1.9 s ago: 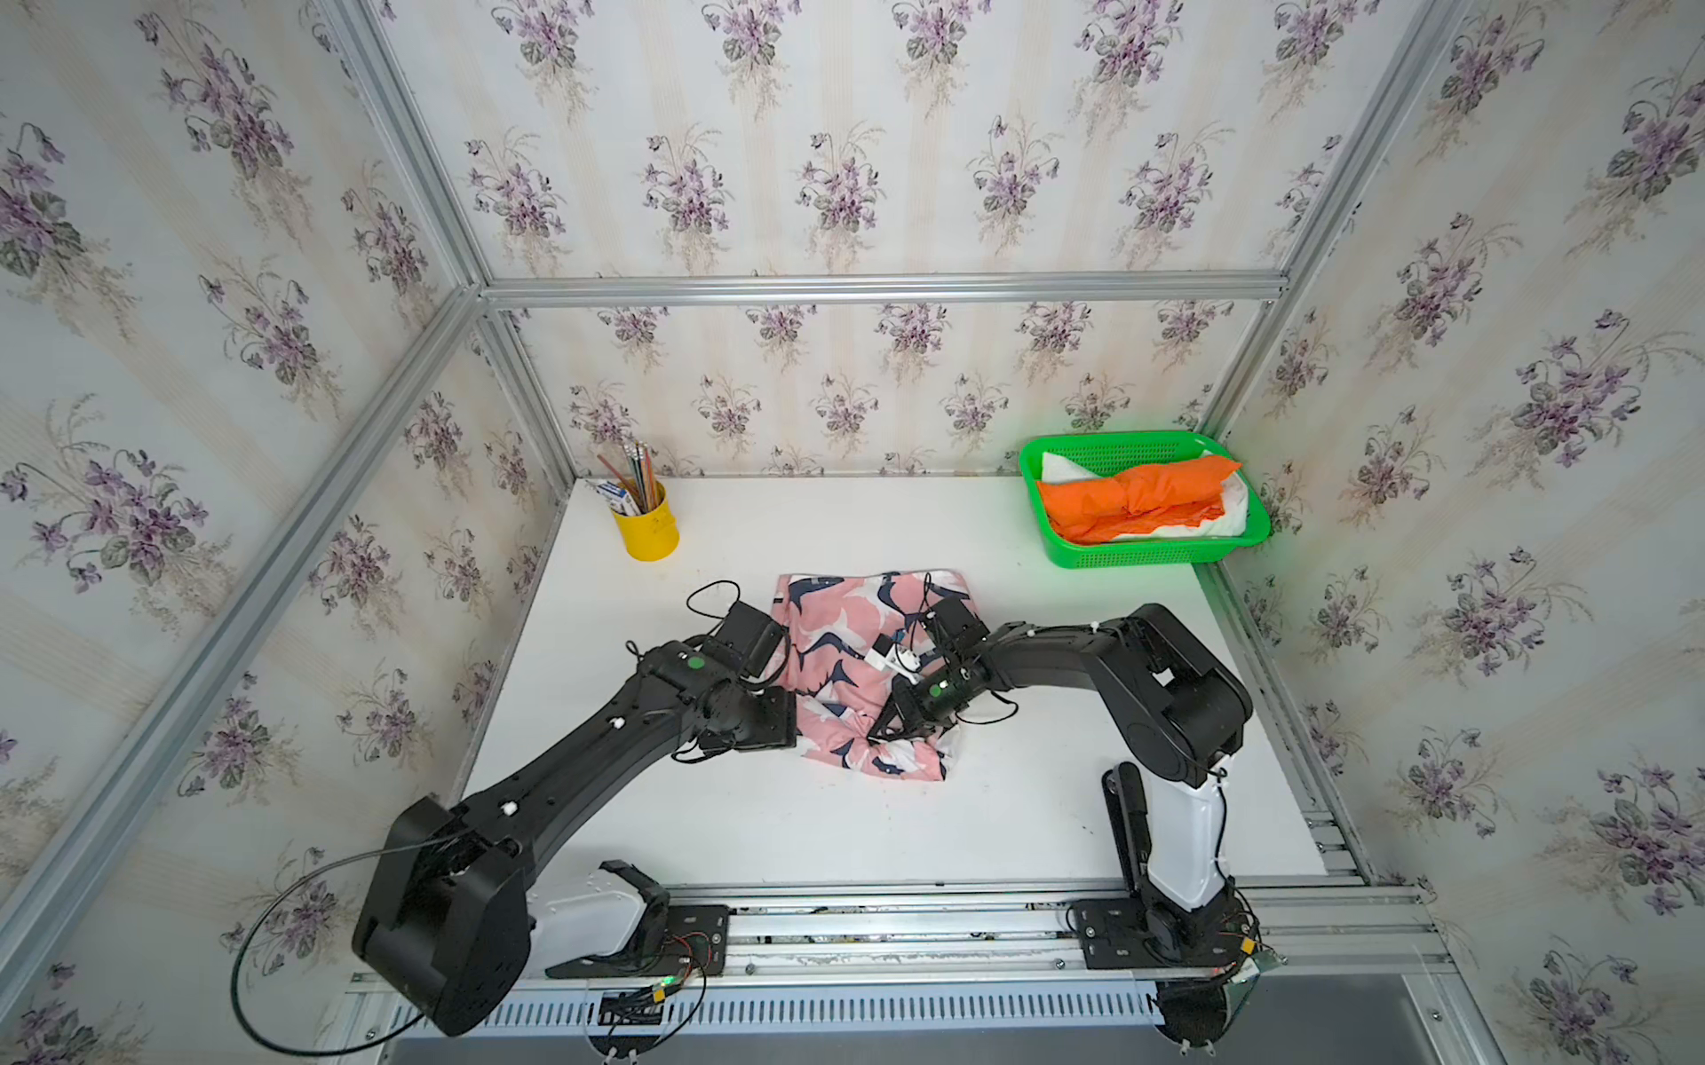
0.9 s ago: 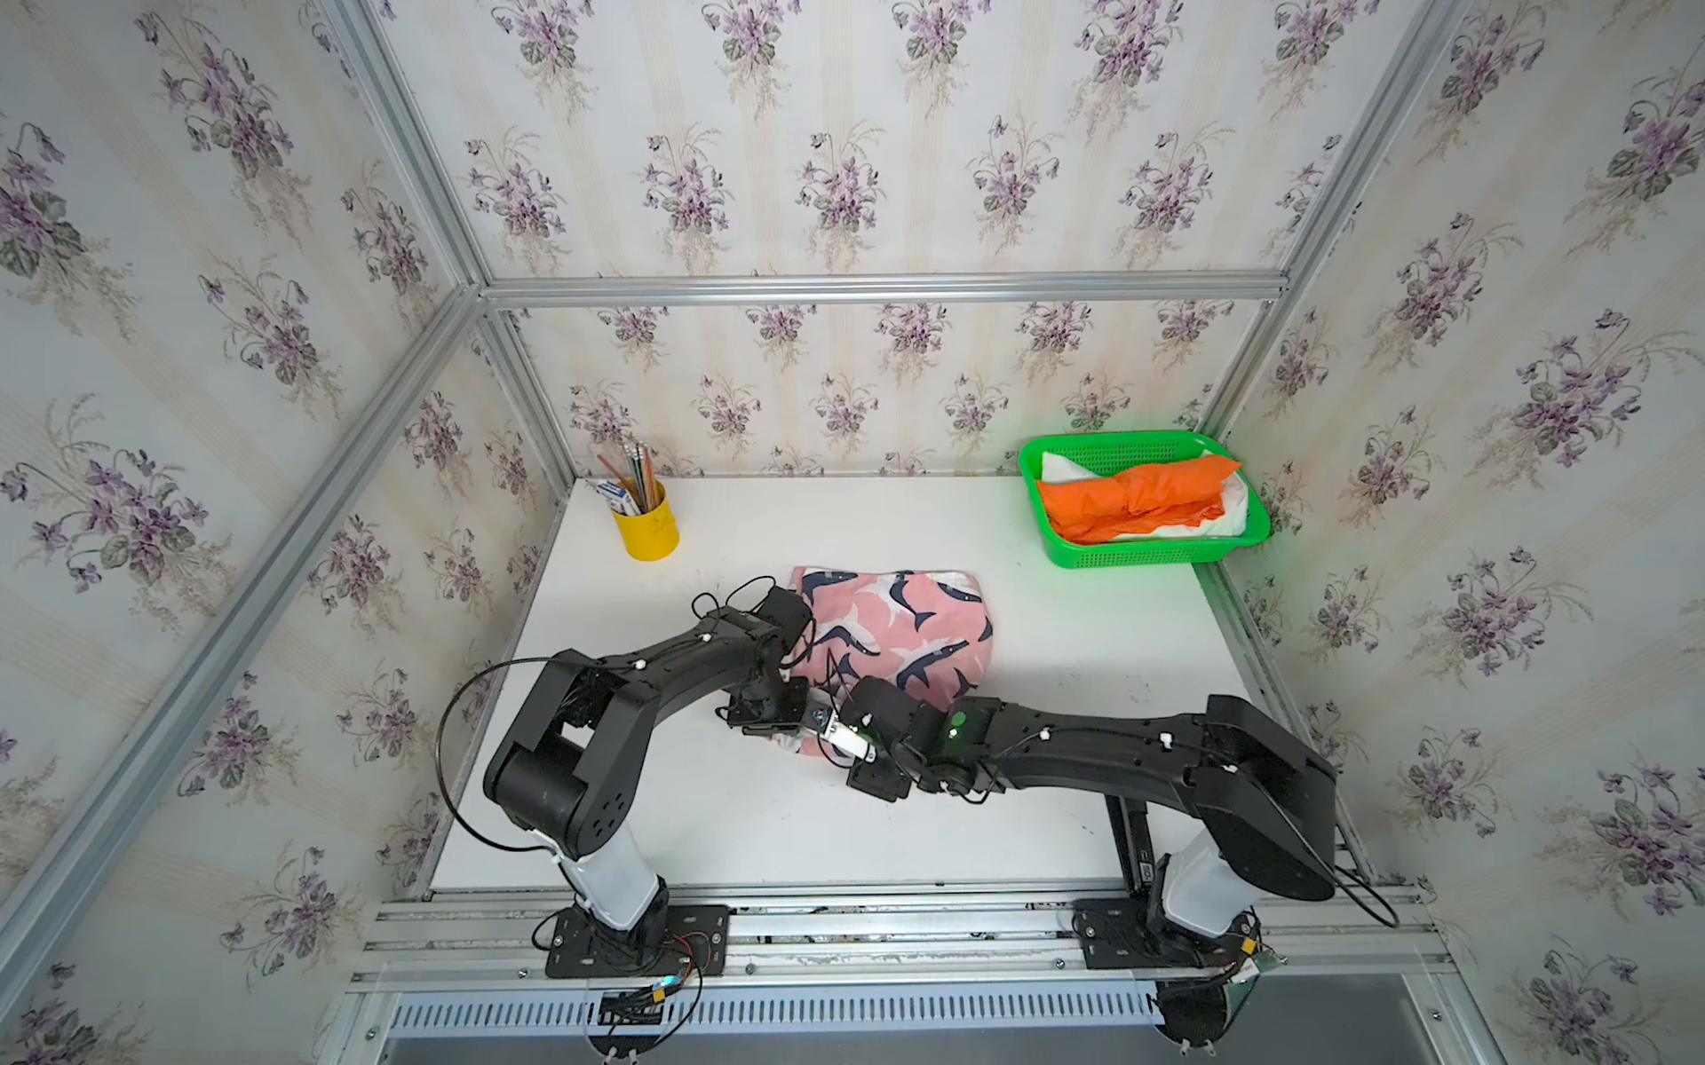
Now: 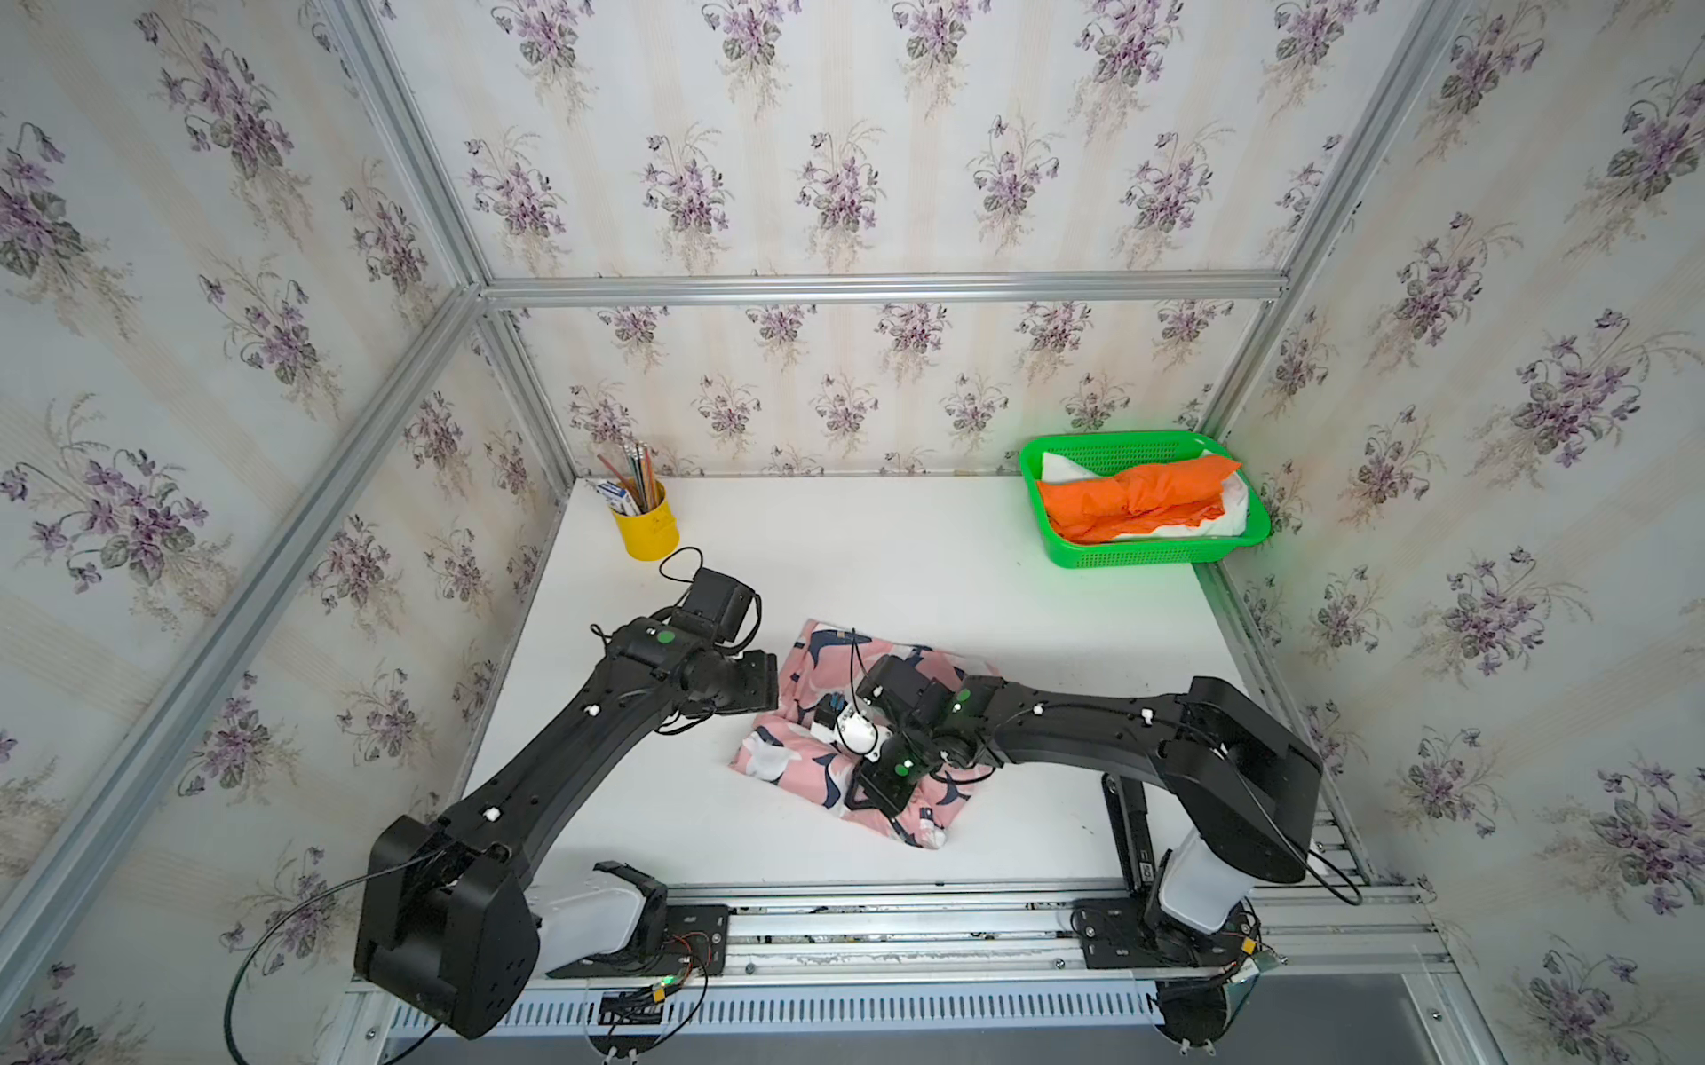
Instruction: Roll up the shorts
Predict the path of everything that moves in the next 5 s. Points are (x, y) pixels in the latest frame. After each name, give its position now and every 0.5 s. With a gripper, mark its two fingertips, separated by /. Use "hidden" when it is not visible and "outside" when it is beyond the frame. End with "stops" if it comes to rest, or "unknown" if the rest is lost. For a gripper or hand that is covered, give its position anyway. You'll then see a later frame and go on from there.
robot's left gripper: (730, 698)/(777, 693) (753, 729)/(800, 726) (787, 731)/(794, 731) (787, 726)/(797, 726) (785, 726)/(797, 726) (745, 686)/(787, 685) (758, 702)/(804, 703) (797, 714)/(808, 715) (795, 716)/(806, 718) (792, 712)/(804, 714) (777, 697)/(794, 699)
robot's right gripper: (849, 803)/(852, 797) (856, 772)/(859, 772) (879, 750)/(894, 743) (889, 731)/(913, 714) (867, 788)/(886, 740) (854, 807)/(858, 800) (880, 772)/(884, 772) (903, 734)/(923, 731) (937, 719)/(960, 711) (889, 787)/(918, 732) (886, 786)/(889, 780)

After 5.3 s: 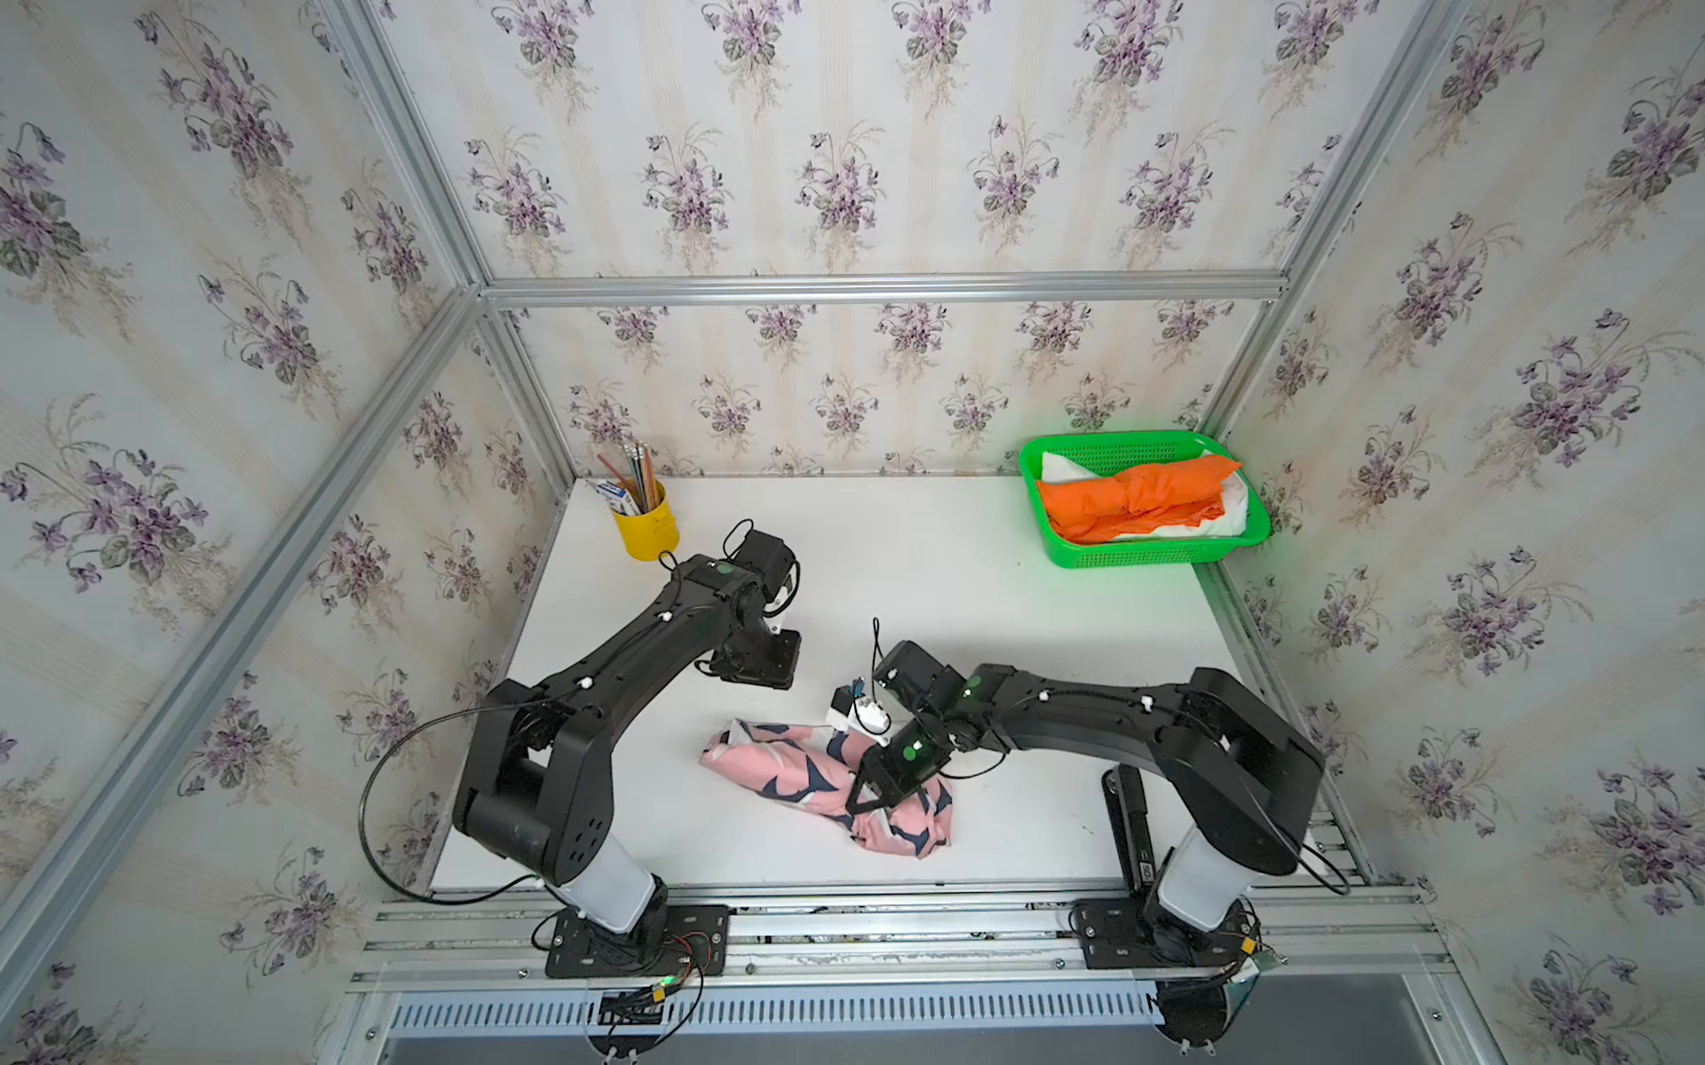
pink patterned shorts: (834, 780) (838, 758) (834, 756) (834, 754) (829, 752) (819, 758) (834, 741) (845, 745) (849, 746) (846, 739) (847, 716)
robot's left gripper: (762, 679)/(792, 683) (743, 703)/(790, 709) (763, 727)/(767, 728) (760, 727)/(769, 729) (757, 722)/(772, 726) (730, 678)/(774, 684) (760, 681)/(804, 686) (761, 712)/(781, 715) (760, 691)/(787, 695) (714, 663)/(756, 664) (670, 681)/(718, 680)
robot's right gripper: (850, 809)/(853, 807) (850, 769)/(859, 772) (901, 762)/(903, 762) (877, 735)/(907, 711) (870, 800)/(881, 769) (853, 818)/(857, 814) (885, 772)/(888, 772) (921, 793)/(935, 792) (919, 742)/(949, 734) (837, 744)/(886, 706) (836, 755)/(852, 742)

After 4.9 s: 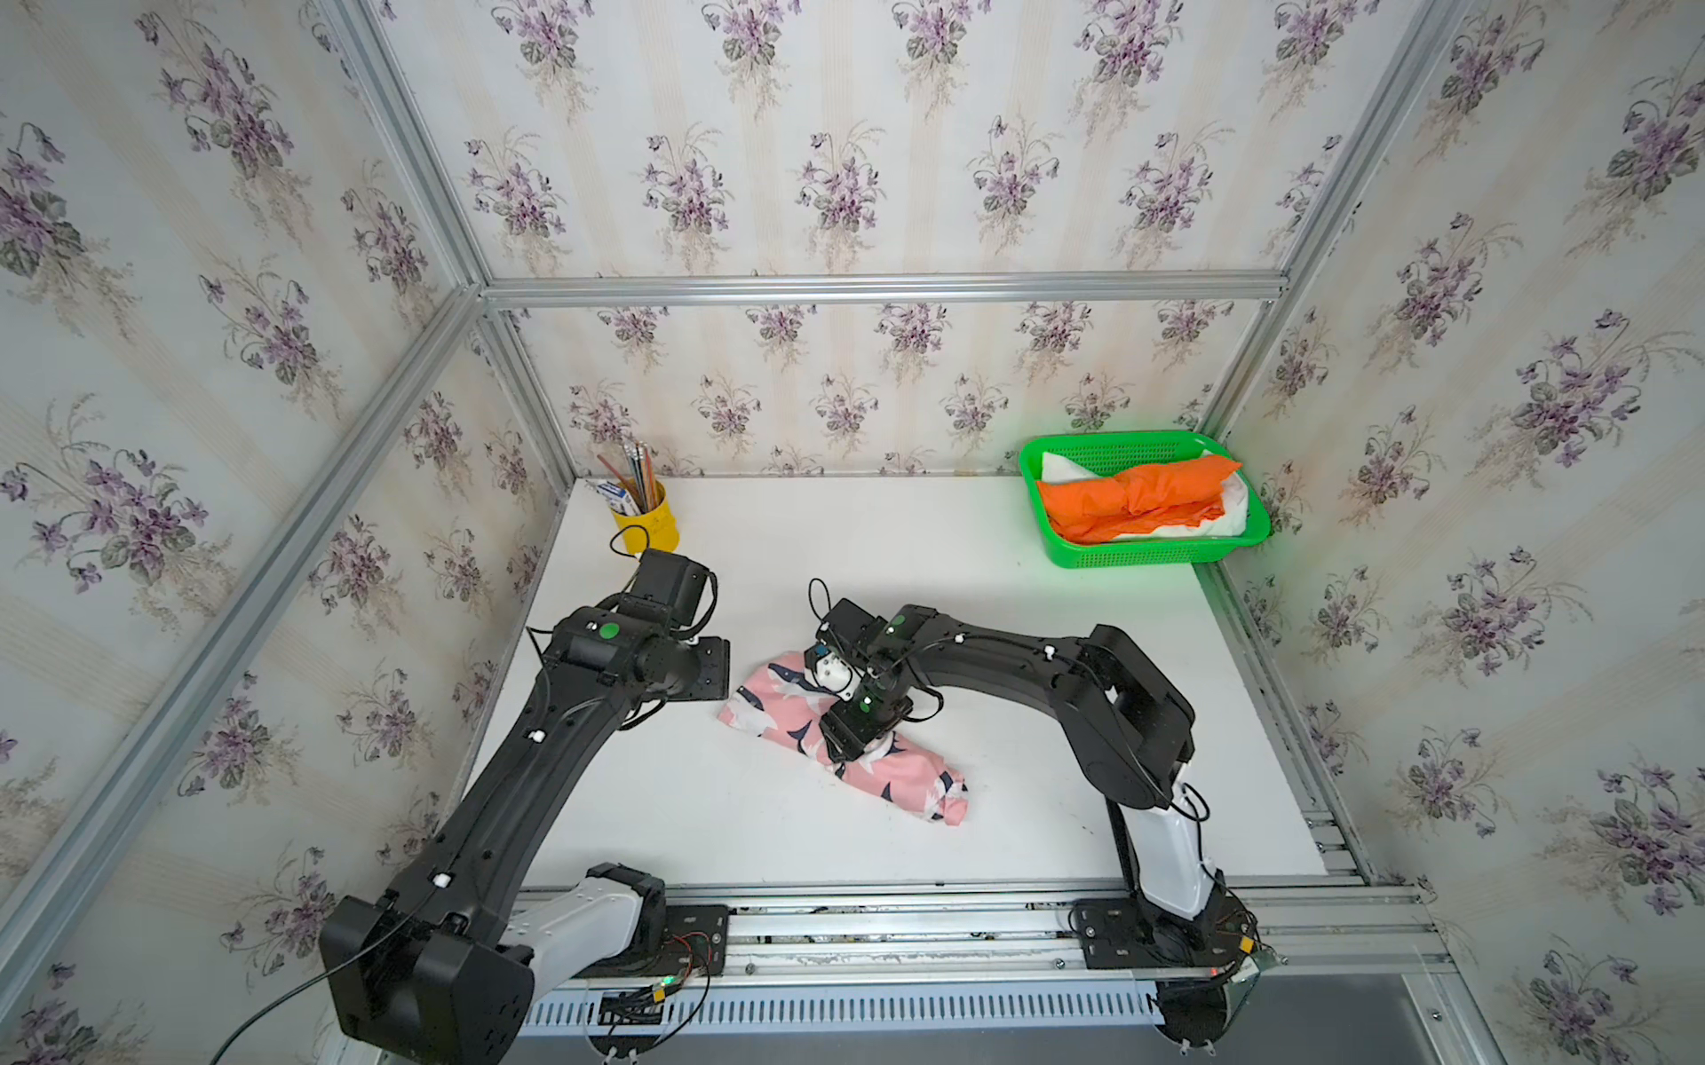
pink patterned shorts: (842, 738) (862, 655) (1070, 448) (1133, 498) (1146, 501) stops
robot's left gripper: (676, 676)/(724, 675) (663, 686)/(711, 688) (665, 688)/(714, 690) (667, 687)/(715, 691) (665, 683)/(715, 686) (661, 666)/(714, 667) (676, 677)/(728, 675) (681, 682)/(735, 676) (629, 672)/(701, 658) (605, 656)/(673, 650) (614, 627)/(678, 618)
robot's right gripper: (833, 761)/(867, 732) (853, 673)/(863, 670) (1069, 443)/(1075, 454) (1124, 498)/(1122, 514) (1142, 497)/(1138, 532) (1198, 485)/(1191, 538) (1089, 458)/(1092, 506) (1074, 477)/(1079, 519) (1121, 424)/(1143, 467) (1132, 634)/(1192, 661) (1098, 607)/(1162, 620)

